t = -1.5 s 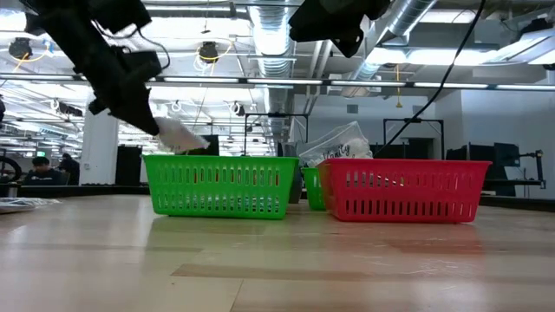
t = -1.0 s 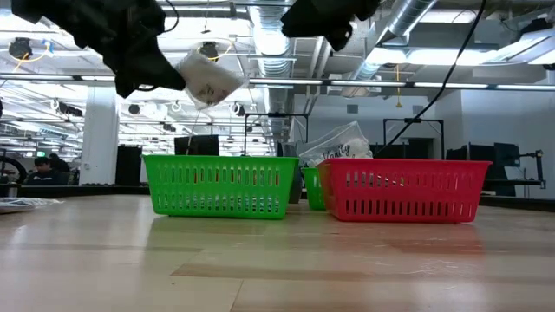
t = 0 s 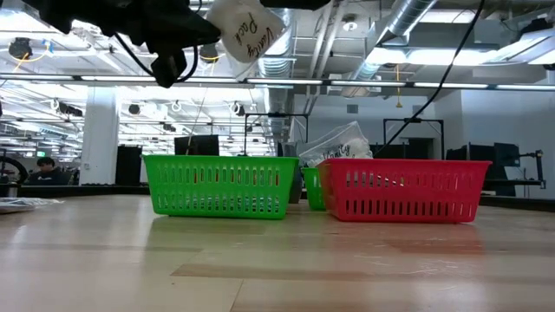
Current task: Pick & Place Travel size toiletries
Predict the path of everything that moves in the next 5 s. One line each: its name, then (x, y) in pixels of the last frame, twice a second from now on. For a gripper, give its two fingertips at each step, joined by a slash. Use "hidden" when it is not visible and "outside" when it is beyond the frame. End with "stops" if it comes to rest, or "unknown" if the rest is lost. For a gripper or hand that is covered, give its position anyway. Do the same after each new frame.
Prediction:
white vanity pack bag: (245, 31) (240, 36) (234, 41) (230, 44) (229, 46) (231, 47) (241, 42) (283, 70) (331, 105) (351, 133) (354, 145)
clear shower cap bag: (336, 152) (336, 152) (336, 152) (336, 152) (336, 152) (336, 152) (336, 152) (336, 152) (336, 153) (339, 162) (337, 166)
robot's left gripper: (219, 37)/(219, 37) (218, 35)/(218, 35) (212, 25)/(212, 25) (214, 20)/(214, 20) (214, 21)/(214, 21) (214, 21)/(214, 21) (219, 33)/(218, 28) (221, 42)/(219, 33) stops
robot's right gripper: outside/(263, 4) outside (255, 2)/(257, 17) (236, 29)/(241, 41) (234, 31)/(240, 39) (237, 34)/(238, 36) (245, 34)/(245, 34) (286, 58)/(287, 58) (334, 101)/(335, 101) (355, 126)/(356, 126) (362, 149)/(363, 149)

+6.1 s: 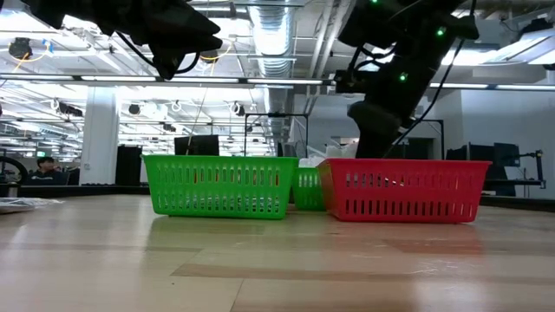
robot's left gripper: (220, 43)/(219, 34) (220, 43)/(219, 34) (220, 44)/(219, 34) (219, 46)/(218, 36) (217, 53)/(215, 43) (218, 50)/(216, 40) (216, 54)/(214, 45) stops
robot's right gripper: (357, 166)/(360, 164) (355, 165)/(363, 159) (345, 144)/(351, 139) (364, 124)/(370, 120) (397, 136)/(404, 134) (411, 167)/(418, 167) (398, 171)/(406, 171) (390, 188)/(398, 188) (391, 199)/(401, 199) (389, 202)/(397, 201) (390, 200)/(390, 200)

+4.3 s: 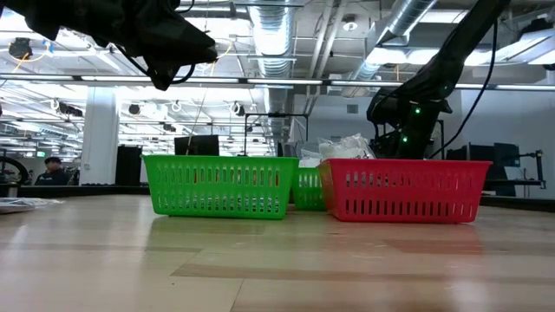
black eye mask in plastic wrap: hidden hidden hidden (379, 138) (355, 80) (339, 48) (338, 33) (313, 31) (307, 21) (311, 8) (308, 12)
robot's left gripper: (215, 55)/(213, 46) (215, 55)/(213, 46) (215, 55)/(214, 46) (216, 52)/(215, 43) (228, 27)/(227, 16) (260, 36)/(260, 26) (292, 26)/(296, 7) (294, 33)/(301, 12) stops
robot's right gripper: (388, 202)/(399, 202) (393, 201)/(393, 201) (381, 191)/(381, 191) (366, 134)/(366, 134) (347, 78)/(347, 78) (336, 43)/(336, 43) (340, 29)/(340, 29) (317, 20)/(317, 20) (291, 8)/(291, 8) outside outside

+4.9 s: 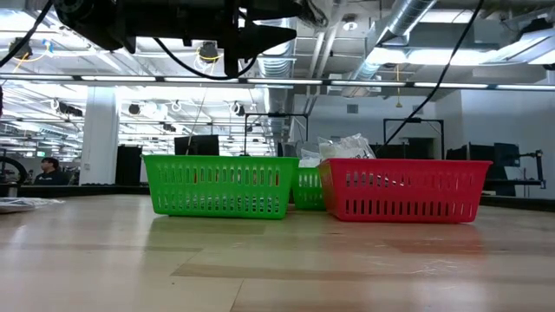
black eye mask in plastic wrap: (310, 11) (301, 16) (298, 23) (262, 54) (234, 101) (230, 120) (227, 137) (226, 140) (225, 155) (225, 166) hidden
robot's left gripper: (294, 32)/(300, 12) (294, 31)/(298, 21) (295, 34)/(295, 32) (260, 66)/(261, 65) (228, 114)/(229, 113) (221, 133)/(221, 132) (216, 148)/(216, 148) (215, 152)/(215, 151) (216, 157)/(216, 154) (222, 153)/(225, 151) (212, 143)/(214, 141)
robot's right gripper: outside outside outside outside (314, 0)/(326, 1) (336, 23)/(345, 25) (374, 47)/(382, 48) (378, 53)/(386, 54) stops

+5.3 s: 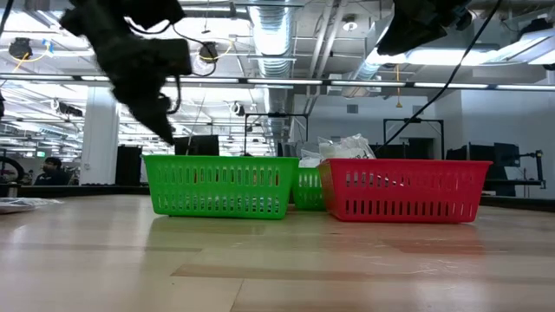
robot's left gripper: (176, 143)/(173, 137) (98, 154)/(81, 148) (32, 145)/outside (27, 156)/outside (34, 181)/outside (42, 198)/outside (35, 213)/outside (12, 221)/outside (3, 224)/(2, 224) (16, 186)/outside (32, 189)/(9, 179)

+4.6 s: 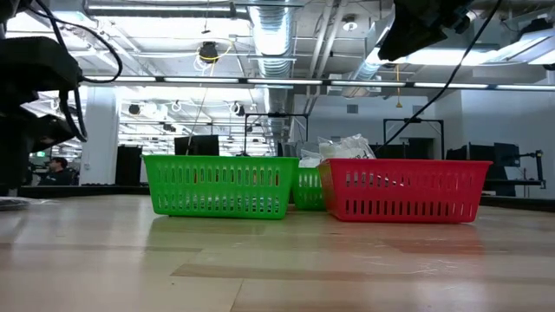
black eye mask in plastic wrap: (10, 204) (9, 203) (9, 203) (6, 203) (6, 203) (5, 203) (4, 198) (34, 171) (108, 139) (179, 140) (224, 145)
robot's left gripper: (13, 184)/outside (47, 189)/(30, 181) (70, 183)/(62, 174) (24, 193)/(21, 188) (16, 184)/(15, 182) (28, 199)/(24, 202) (17, 210)/(16, 211) (64, 176)/(64, 176) (178, 104)/(178, 104) (233, 93)/(233, 93) (243, 124)/(243, 124)

